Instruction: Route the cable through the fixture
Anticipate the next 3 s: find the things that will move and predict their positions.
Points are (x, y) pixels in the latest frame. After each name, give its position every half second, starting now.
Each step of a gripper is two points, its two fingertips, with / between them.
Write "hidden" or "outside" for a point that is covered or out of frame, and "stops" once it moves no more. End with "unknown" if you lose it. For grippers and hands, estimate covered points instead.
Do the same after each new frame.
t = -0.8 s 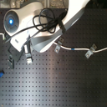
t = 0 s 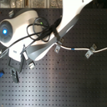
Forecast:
robot's right gripper: (27, 43)/(27, 42) (26, 44)/(26, 43) (27, 42)/(27, 41) (27, 42)/(27, 41) (27, 41)/(27, 40) (27, 40)/(27, 39) (27, 40)/(27, 39)

